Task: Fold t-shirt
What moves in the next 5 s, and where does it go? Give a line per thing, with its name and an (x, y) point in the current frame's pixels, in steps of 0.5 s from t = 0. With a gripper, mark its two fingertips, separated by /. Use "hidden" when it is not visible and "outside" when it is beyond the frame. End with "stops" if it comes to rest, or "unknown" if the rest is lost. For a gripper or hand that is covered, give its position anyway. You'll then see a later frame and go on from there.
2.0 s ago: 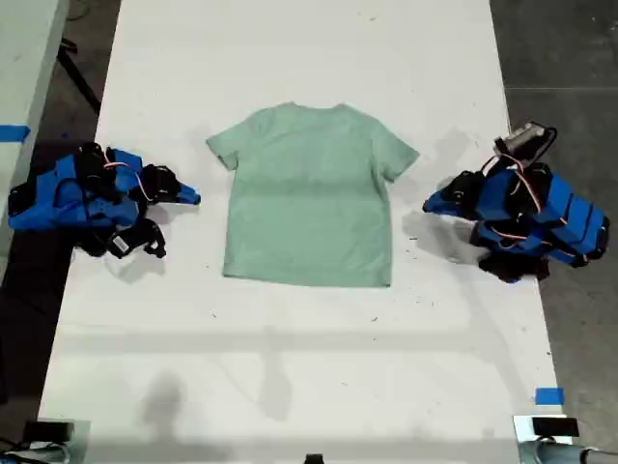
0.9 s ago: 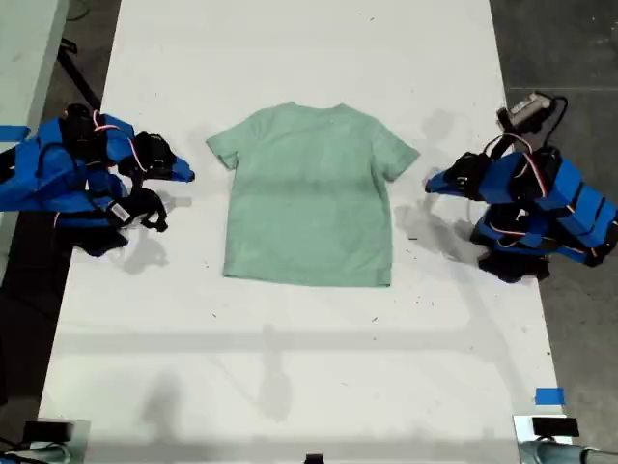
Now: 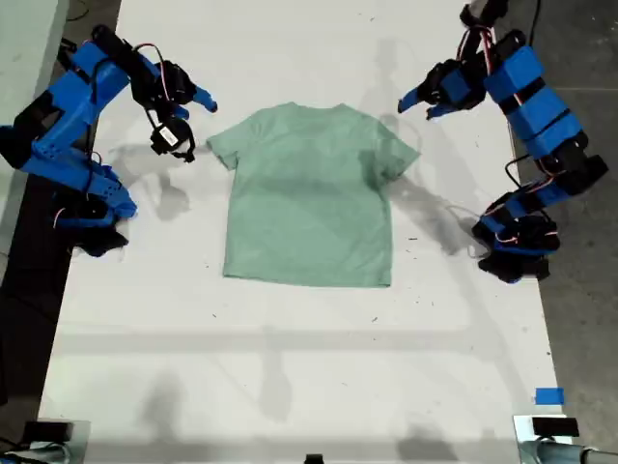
mint green t-shirt: (311, 191) (311, 191) (311, 191) (318, 191) (320, 192) (316, 194) (312, 197) (312, 197) (312, 197) (300, 190) (297, 189)
robot's left gripper: (191, 117)/(212, 112) (200, 124)/(225, 121) (201, 124)/(226, 121) (201, 124)/(226, 121) (201, 124)/(226, 121) (201, 124)/(226, 121) (204, 127)/(229, 125) (214, 132)/(238, 131) (226, 142)/(248, 142) (225, 132)/(226, 132) (227, 116)/(228, 116)
robot's right gripper: (429, 115)/(409, 108) (432, 138)/(409, 133) (427, 157)/(404, 156) (421, 148)/(420, 148) (383, 123)/(382, 123) (344, 151)/(343, 151) (328, 151)/(313, 149) (362, 114)/(344, 110) (371, 132)/(357, 130) (395, 146)/(385, 144) (400, 152)/(390, 150)

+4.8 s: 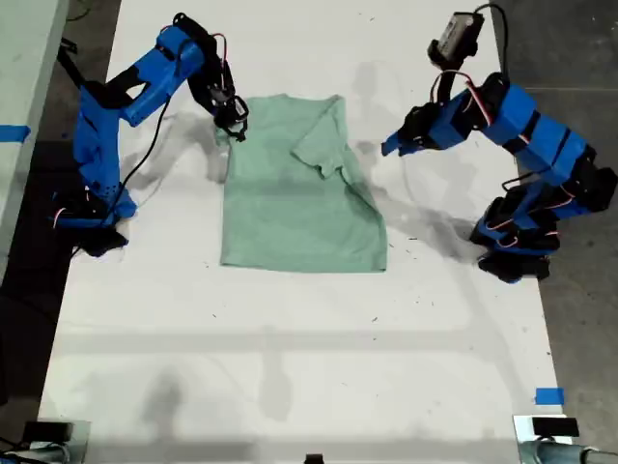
robot's left gripper: (223, 117)/(224, 116) (263, 121)/(264, 121) (307, 122)/(329, 125) (275, 147)/(297, 157) (236, 212)/(255, 227) (233, 219)/(252, 235) (232, 220)/(250, 235) (229, 221)/(248, 236) (232, 235)/(252, 249) (228, 257)/(248, 266) (223, 249)/(224, 249)
robot's right gripper: (399, 151)/(389, 149) (403, 155)/(393, 153) (410, 165)/(401, 162) (406, 204)/(392, 204) (399, 244)/(378, 248) (392, 254)/(385, 254) (370, 243)/(369, 243) (327, 244)/(312, 246) (343, 219)/(322, 221) (354, 219)/(336, 222) (362, 220)/(345, 222)

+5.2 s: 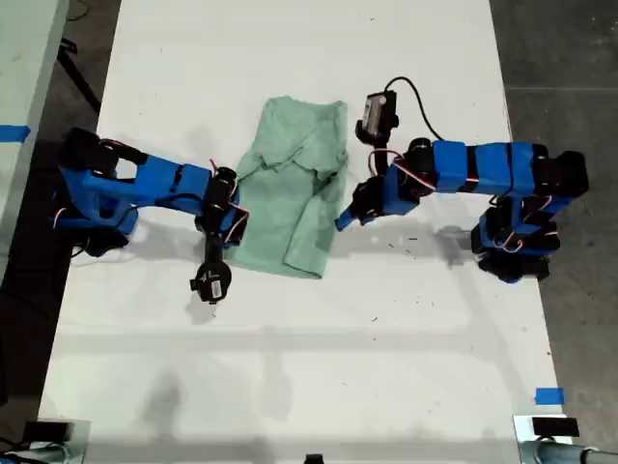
mint green t-shirt: (290, 190) (296, 190) (298, 189) (298, 189) (298, 189) (297, 184) (291, 208) (292, 197) (295, 184) stops
robot's left gripper: (223, 244)/(224, 244) (278, 261)/(281, 262) (261, 238)/(283, 258) (241, 252)/(264, 265) (251, 262)/(276, 276) (258, 256)/(260, 257) (243, 279)/(244, 279) (252, 243)/(253, 243) (264, 177)/(265, 177) (254, 96)/(275, 91) (222, 139)/(233, 138)
robot's right gripper: (361, 221)/(345, 222) (364, 223)/(349, 224) (369, 225)/(355, 226) (354, 246)/(329, 250) (345, 257)/(320, 261) (336, 258)/(335, 258) (333, 280)/(332, 280) (321, 241)/(320, 241) (330, 189)/(329, 189) (367, 122)/(346, 112) (416, 171)/(405, 167)

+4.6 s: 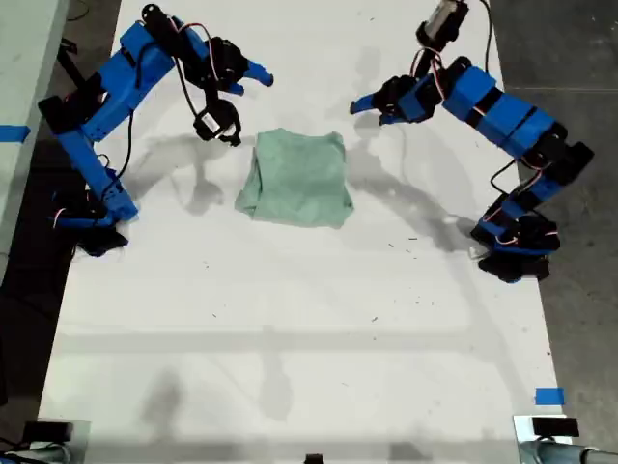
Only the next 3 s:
mint green t-shirt: (296, 181) (296, 181) (296, 181) (296, 180) (296, 180) (296, 171) (296, 164)
robot's left gripper: (247, 91)/(269, 86) (211, 156)/(218, 155) (197, 193)/(197, 193) (196, 204)/(197, 203) stops
robot's right gripper: (380, 121)/(360, 111) (426, 186)/(417, 182) (421, 219)/(421, 219) (403, 216)/(403, 216) (317, 190)/(317, 190) (299, 151)/(299, 151) (338, 121)/(338, 121)

